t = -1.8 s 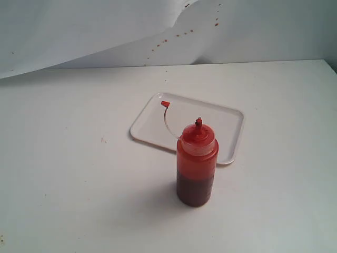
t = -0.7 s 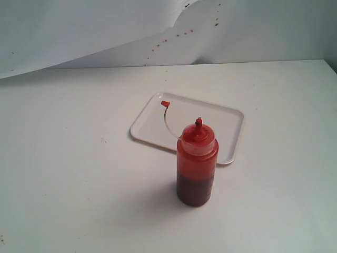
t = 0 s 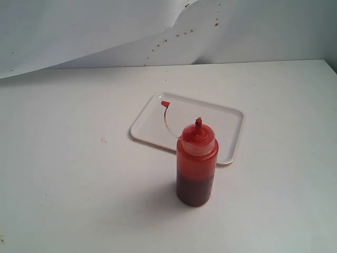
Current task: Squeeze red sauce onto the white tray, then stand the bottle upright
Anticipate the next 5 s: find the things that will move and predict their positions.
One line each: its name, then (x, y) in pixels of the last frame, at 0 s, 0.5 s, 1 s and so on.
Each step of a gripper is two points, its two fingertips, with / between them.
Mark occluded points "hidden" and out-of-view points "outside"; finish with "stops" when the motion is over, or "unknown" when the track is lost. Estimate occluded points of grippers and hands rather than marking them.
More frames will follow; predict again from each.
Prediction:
red sauce squeeze bottle: (196, 165) (196, 165) (196, 165) (196, 165) (196, 165) (196, 165) (196, 165) (196, 165) (197, 164) (198, 162) (199, 157)
robot's left gripper: outside outside (56, 45)/(56, 45) (135, 140)/(135, 140) (130, 130)/(143, 163) (153, 138)/(164, 180) (178, 152)/(189, 196) (180, 153)/(190, 194) (192, 160)/(203, 202) (196, 157)/(210, 198) (197, 154)/(215, 189)

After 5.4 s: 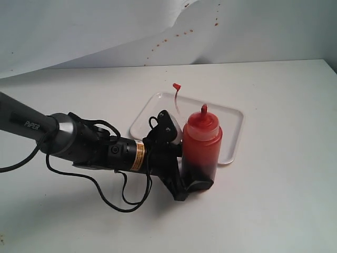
red sauce squeeze bottle: (201, 151) (202, 157) (203, 163) (171, 142) (137, 115) (138, 96) (147, 92) (152, 82) (162, 76) (167, 74) (178, 69)
robot's left gripper: (197, 155)/(213, 185) (200, 157)/(211, 183) (203, 171)/(209, 200) (160, 143)/(165, 169) (141, 120)/(148, 144) (134, 96)/(142, 121) (146, 84)/(153, 112) (139, 63)/(146, 92) (154, 43)/(154, 73) (157, 42)/(151, 70) (174, 33)/(164, 58)
robot's right gripper: outside outside outside outside outside (318, 95)/(318, 95) (244, 8)/(244, 8) (213, 43)/(213, 43) (195, 54)/(209, 55) (164, 70)/(180, 63) (166, 75)/(182, 65)

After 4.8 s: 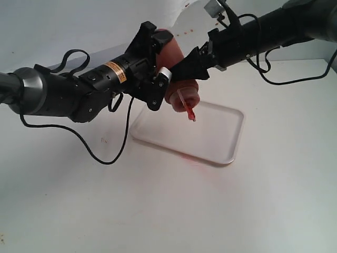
red sauce squeeze bottle: (176, 71) (182, 65) (184, 63) (182, 63) stops
robot's left gripper: (171, 35)/(163, 62) (175, 26)/(165, 51) (176, 25)/(164, 49) (175, 26)/(163, 49) (174, 26)/(161, 49) (173, 26)/(161, 49) (173, 27)/(161, 50) (173, 27)/(161, 50) (169, 25)/(160, 50) (163, 31)/(159, 58) (160, 29)/(160, 57)
robot's right gripper: (167, 76)/(180, 67) (167, 74)/(183, 63) (165, 78)/(181, 67) (165, 77)/(177, 68) (164, 76)/(177, 66) (165, 75)/(179, 64) (165, 75)/(178, 65) (165, 75)/(178, 65) (164, 74)/(180, 63) (164, 74)/(179, 62) (163, 56)/(180, 43)

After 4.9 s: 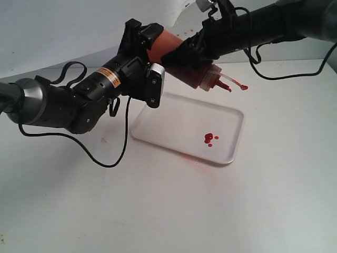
red sauce squeeze bottle: (183, 60) (178, 63) (170, 64) (155, 65) (140, 65) (132, 65) (135, 67) (136, 71) (137, 76) (173, 79) (191, 128)
robot's left gripper: (161, 26)/(160, 55) (156, 34)/(162, 64) (133, 53)/(151, 80) (131, 63)/(153, 81) (128, 82)/(144, 97) (131, 82)/(146, 96) (136, 85)/(149, 101) (136, 85)/(149, 101) (137, 80)/(154, 107) stops
robot's right gripper: (164, 61)/(180, 49) (174, 28)/(193, 15) (233, 14)/(243, 4) (221, 49)/(229, 37) (160, 60)/(169, 43) (135, 80)/(144, 61) (118, 75)/(128, 58) (118, 75)/(127, 57) (121, 82)/(129, 65) (158, 86)/(163, 70) (180, 140)/(179, 119)

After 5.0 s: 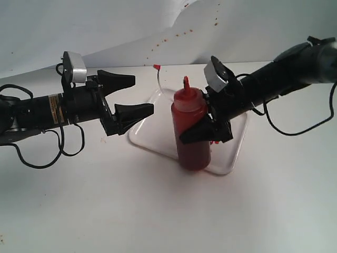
red sauce squeeze bottle: (191, 128) (205, 129) (209, 157) (196, 189) (196, 189) (196, 191) (196, 194) (197, 196) (203, 200) stops
white rectangular tray: (189, 131) (193, 144) stops
robot's right gripper: (180, 140)/(179, 119) (194, 142)/(191, 116) (198, 170)/(194, 142) (189, 210)/(178, 177) (188, 209)/(178, 176) (185, 210)/(177, 177) (181, 207)/(177, 175) (180, 209)/(174, 167) (176, 186)/(169, 141) (155, 131)/(159, 87) (186, 111)/(191, 56)

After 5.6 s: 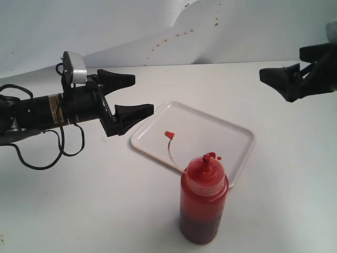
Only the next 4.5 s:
robot's left gripper: (138, 80)/(155, 109) (139, 79)/(145, 87) (139, 68)/(139, 68) (135, 82)/(135, 82) (53, 149)/(53, 149) outside outside outside outside outside
robot's right gripper: (261, 76)/(297, 55) (255, 84)/(289, 66) (254, 84)/(288, 65) stops

